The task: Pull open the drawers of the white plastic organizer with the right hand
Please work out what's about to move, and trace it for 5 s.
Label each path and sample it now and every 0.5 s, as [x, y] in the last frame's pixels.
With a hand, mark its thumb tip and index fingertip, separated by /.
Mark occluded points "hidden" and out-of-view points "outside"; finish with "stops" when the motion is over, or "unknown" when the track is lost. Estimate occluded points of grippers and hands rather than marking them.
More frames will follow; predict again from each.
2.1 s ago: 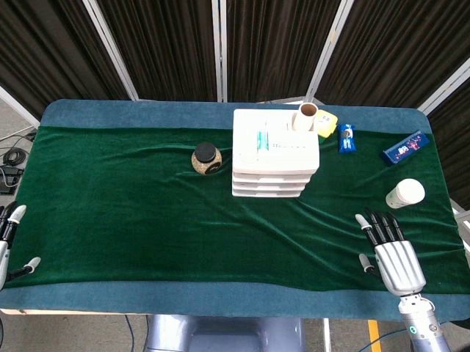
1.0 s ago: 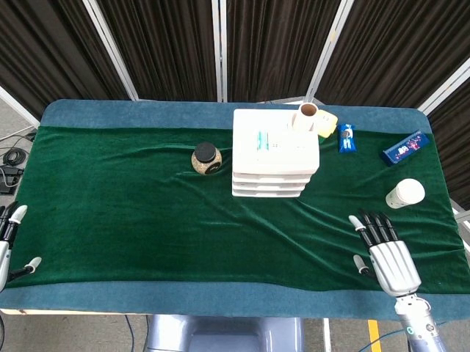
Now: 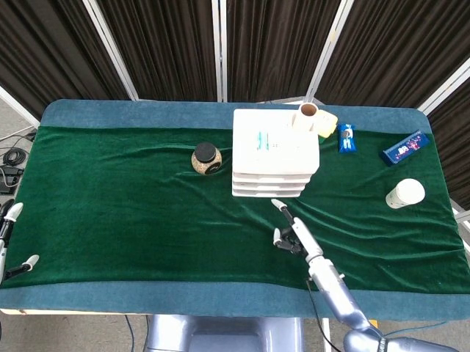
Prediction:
translucent drawer with colorful packets: [269, 168] [269, 168] [269, 168] [269, 168] [268, 168] [266, 169] [265, 174] [265, 180] [264, 184] stops
right robot hand: [277, 229]/[272, 199] [272, 216]/[272, 188] [269, 214]/[269, 188] [265, 212]/[266, 187] [261, 210]/[260, 186] [258, 209]/[260, 190] [259, 213]/[257, 195] [260, 219]/[251, 201] [265, 223]/[254, 206] [274, 228]/[264, 207] [279, 235]/[267, 213]

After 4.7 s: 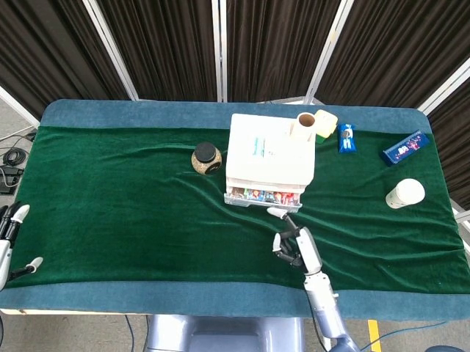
translucent drawer with colorful packets: [264, 184] [264, 184] [264, 184] [263, 184] [263, 186] [264, 189] [265, 192] [264, 195] [263, 198] [264, 202] [265, 205]
right robot hand: [278, 234]/[267, 210] [280, 235]/[267, 216] [277, 228]/[268, 206] [272, 221]/[267, 199] [265, 218]/[261, 202] [263, 220]/[260, 204] [265, 222]/[262, 208] [265, 225]/[260, 212] [263, 228]/[258, 214] [264, 230]/[260, 217] [265, 232]/[261, 220]

